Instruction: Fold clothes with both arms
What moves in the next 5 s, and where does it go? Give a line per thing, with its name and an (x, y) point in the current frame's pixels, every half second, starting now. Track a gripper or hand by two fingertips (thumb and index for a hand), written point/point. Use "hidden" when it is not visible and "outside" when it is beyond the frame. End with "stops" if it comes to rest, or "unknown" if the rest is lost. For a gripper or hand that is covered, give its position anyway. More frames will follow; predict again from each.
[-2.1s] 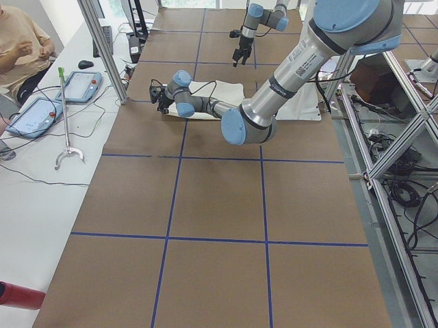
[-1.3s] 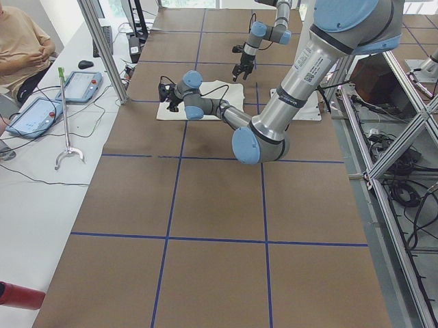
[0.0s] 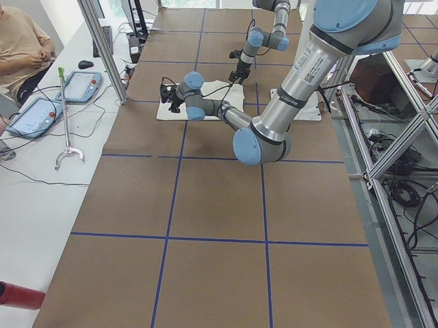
robot's left gripper: (170, 110)/(169, 103) (170, 110)/(169, 103) (170, 112)/(169, 105) (170, 114)/(169, 107) (173, 113)/(172, 106) (199, 111)/(197, 104) (228, 115)/(225, 108) (238, 118)/(235, 112) (241, 120)/(238, 114) (243, 121)/(240, 116) (242, 114)/(242, 114)

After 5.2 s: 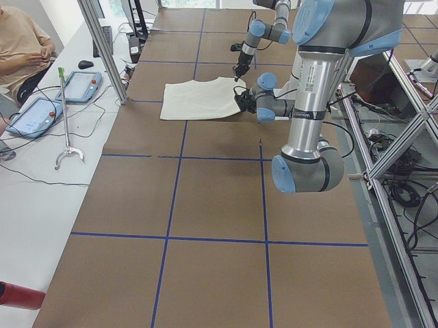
cream cloth shirt: (203, 99) (210, 96) (213, 95) (209, 95) (205, 96) (200, 96) (196, 96) stops
robot's left gripper: (243, 110)/(243, 110) (250, 92)/(250, 92) (241, 87)/(240, 87) (226, 94)/(226, 93) (211, 100)/(210, 99) (202, 99)/(202, 99) (194, 91)/(194, 90) (189, 91)/(189, 91) (186, 96)/(185, 96) (181, 98)/(181, 97) (172, 96)/(171, 90)
robot's right gripper: (235, 82)/(235, 82) (245, 70)/(246, 70) (234, 65)/(234, 65) (224, 70)/(224, 70) (218, 72)/(218, 72) (212, 72)/(213, 72) (205, 68)/(205, 68) (198, 72)/(199, 72) (196, 74)/(196, 74) (188, 75)/(191, 75) (181, 75)/(187, 73)

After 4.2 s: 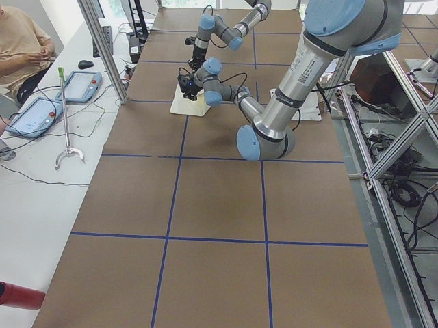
robot's left gripper: (185, 96)/(184, 96) (177, 98)/(177, 95) (170, 93)/(168, 88) (172, 90)/(171, 85) (176, 92)/(175, 86) (176, 92)/(175, 86) (177, 95)/(176, 89) (178, 98)/(177, 91) stops
robot's right gripper: (194, 75)/(194, 75) (184, 76)/(189, 74) (180, 74)/(187, 73) (180, 76)/(187, 74) (178, 81)/(188, 78) (183, 82)/(189, 77) (185, 84)/(185, 78) (182, 85)/(180, 79) (180, 82)/(177, 76) (181, 83)/(177, 77) (186, 84)/(182, 79)

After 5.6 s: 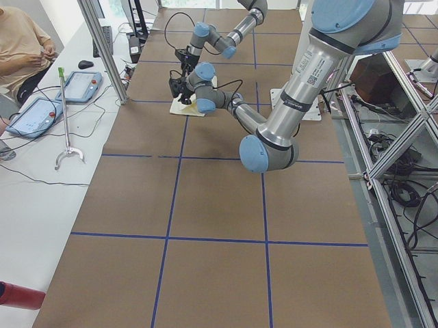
robot's left gripper: (179, 101)/(177, 95) (179, 101)/(177, 95) (182, 97)/(180, 90) (187, 97)/(185, 91) (188, 96)/(186, 89) (188, 97)/(186, 90) (188, 97)/(186, 90) (188, 97)/(186, 90) (188, 98)/(186, 91) (191, 106)/(189, 101) (196, 107)/(196, 107)
robot's right gripper: (187, 84)/(183, 79) (187, 83)/(183, 78) (186, 79)/(186, 74) (184, 74)/(189, 71) (180, 73)/(189, 72) (179, 73)/(188, 72) (181, 77)/(191, 75) (181, 81)/(191, 79) (187, 83)/(191, 82) (185, 79)/(186, 78) (183, 77)/(184, 76)

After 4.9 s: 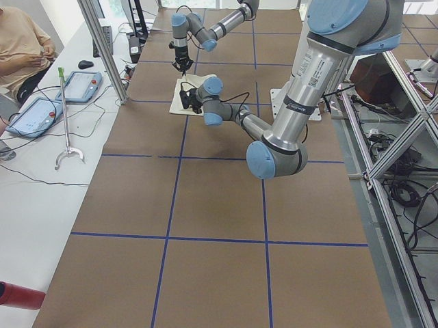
robot's left gripper: (194, 108)/(194, 108) (199, 105)/(199, 105) (203, 104)/(203, 104) (214, 103)/(214, 103) (221, 101)/(221, 101) (211, 103)/(211, 103) (202, 105)/(202, 104) stops

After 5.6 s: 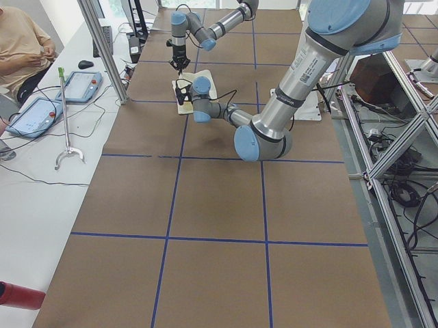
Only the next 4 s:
human hand on the right: (43, 52)/(42, 56) (43, 52)/(42, 56) (43, 52)/(42, 56) (43, 51)/(42, 56) (43, 51)/(42, 55) (42, 50)/(42, 55) (49, 45)/(51, 50) (55, 40)/(60, 44) (60, 36)/(67, 40)
robot's left gripper: (191, 100)/(191, 100) (190, 103)/(190, 103) (190, 108)/(190, 108) (189, 111)/(187, 105) (181, 110)/(179, 102) (166, 144)/(168, 135) (149, 187)/(154, 178) (140, 208)/(151, 193) (160, 218)/(172, 196)
robot's right gripper: (181, 76)/(181, 76) (179, 76)/(180, 76) (178, 78)/(179, 77) (171, 78)/(179, 76) (166, 61)/(178, 58) (176, 38)/(183, 35) (190, 21)/(193, 17) (205, 16)/(206, 11) (213, 10)/(213, 5)

